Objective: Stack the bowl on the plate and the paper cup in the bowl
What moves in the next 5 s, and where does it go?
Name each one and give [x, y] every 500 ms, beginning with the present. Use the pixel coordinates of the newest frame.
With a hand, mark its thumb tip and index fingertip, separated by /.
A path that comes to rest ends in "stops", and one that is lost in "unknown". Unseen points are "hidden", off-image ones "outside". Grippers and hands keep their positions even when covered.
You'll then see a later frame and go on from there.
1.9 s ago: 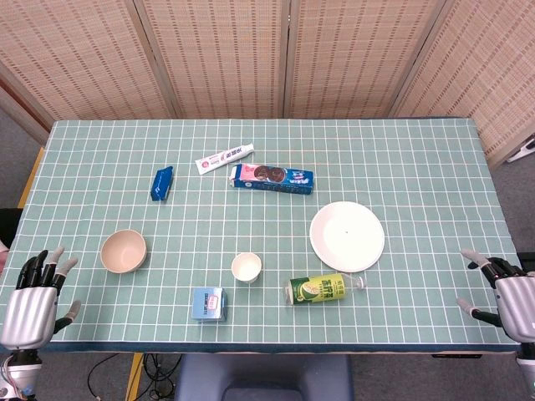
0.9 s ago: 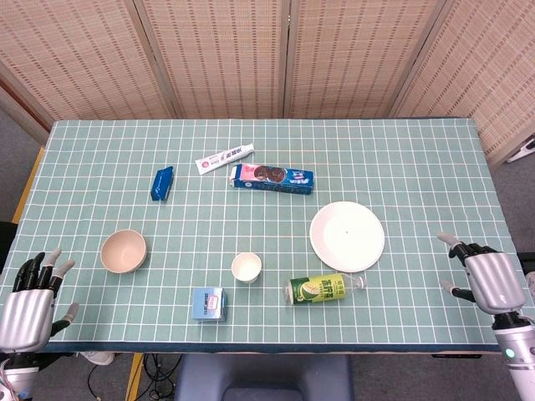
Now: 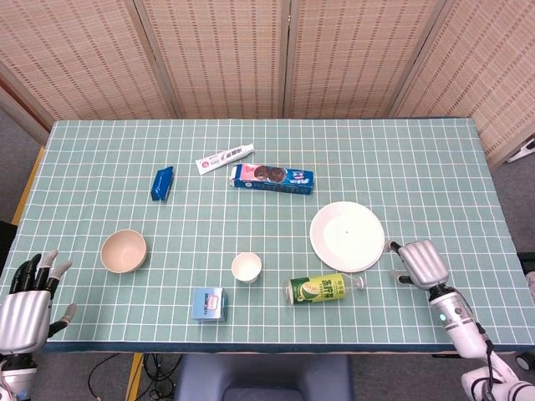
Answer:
white plate: [347, 236] [347, 236] [345, 235] [336, 222] [329, 212] [283, 211] [252, 213] [243, 218] [243, 223] stops
left robot hand: [74, 305]/[70, 263] [72, 305]/[69, 263] [70, 304]/[67, 263] [69, 304]/[66, 261] [69, 302]/[64, 261] [68, 302]/[63, 260] [61, 303]/[56, 260] [60, 303]/[54, 260] [59, 303]/[53, 261] [62, 303]/[56, 260] [73, 291]/[73, 248]
right robot hand: [392, 273]/[387, 249] [374, 271]/[369, 247] [369, 265]/[363, 246] [359, 252]/[354, 240] [344, 234]/[340, 223] [303, 225]/[298, 216] [267, 225]/[262, 217] [259, 235]/[251, 225] [261, 243]/[244, 223] [272, 239]/[247, 210] [335, 235]/[314, 193]

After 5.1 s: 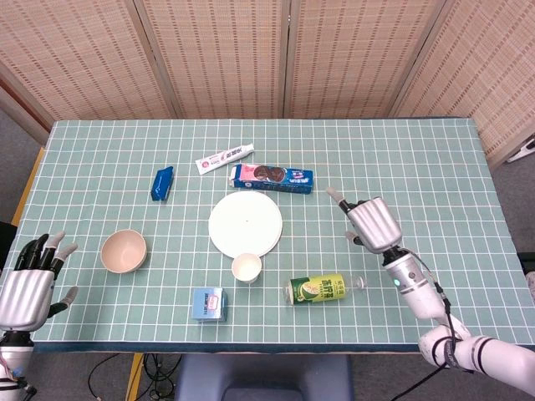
beige bowl: [124, 251] [124, 251] [124, 251] [124, 251] [124, 251] [124, 251] [125, 249] [135, 243] [165, 232] [214, 225] [243, 222]
left robot hand: [75, 288]/[76, 246] [94, 279]/[105, 238] [108, 269]/[119, 236] [107, 276]/[115, 251] [110, 279]/[118, 256] [114, 275]/[118, 257] [115, 271]/[116, 263] [125, 266]/[127, 258] [154, 255]/[157, 247] [201, 247]/[204, 239] [231, 243]/[234, 233]
right robot hand: [348, 234]/[328, 190] [406, 243]/[400, 195] [431, 248]/[429, 198] [437, 252]/[436, 201] [446, 259]/[448, 208] [448, 261]/[452, 210] [451, 261]/[454, 209] [453, 261]/[459, 210] [456, 262]/[464, 209] [457, 263]/[464, 210] [461, 264]/[466, 211]

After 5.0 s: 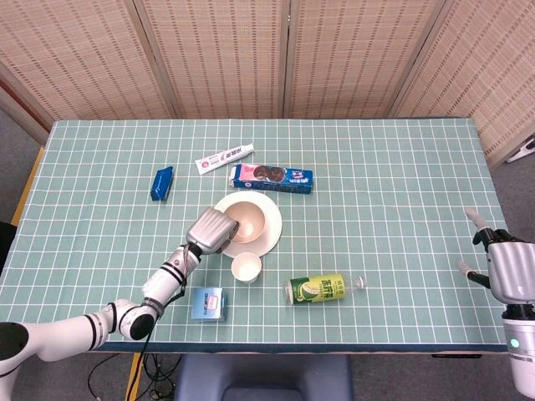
white paper cup: [247, 267] [247, 267] [247, 267] [247, 267] [247, 267] [247, 267] [247, 267] [247, 267] [244, 267] [239, 265] [238, 246]
left robot hand: [231, 243]/[234, 233] [229, 238]/[234, 227] [223, 240]/[237, 214] [215, 254]/[237, 225] [222, 274]/[253, 245] [236, 286]/[272, 259] [242, 285]/[277, 259] [240, 284]/[273, 260] [237, 282]/[266, 260] [232, 280]/[256, 258] [234, 262]/[253, 241]
right robot hand: [461, 264]/[466, 211] [467, 266]/[478, 213] [469, 265]/[480, 212] [466, 265]/[475, 212] [466, 265]/[475, 212] [468, 266]/[479, 213] stops

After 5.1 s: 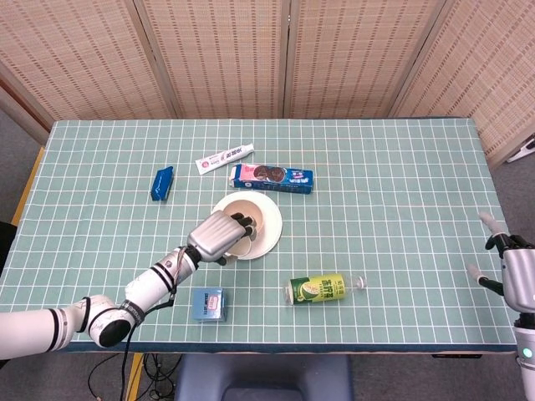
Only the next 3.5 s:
white paper cup: [237, 241] [237, 218] [235, 217] [238, 216] stops
left robot hand: [235, 258]/[253, 236] [236, 232]/[251, 211] [234, 231]/[248, 209] [226, 229]/[240, 200] [211, 226]/[227, 185] [141, 233]/[146, 193] [89, 263]/[86, 221] [74, 284]/[70, 242]
right robot hand: [469, 267]/[481, 215] [472, 269]/[484, 216] [476, 269]/[488, 217] [478, 269]/[491, 216] [480, 268]/[494, 216] [469, 277]/[477, 224] [451, 292]/[451, 240] [452, 301]/[454, 246]

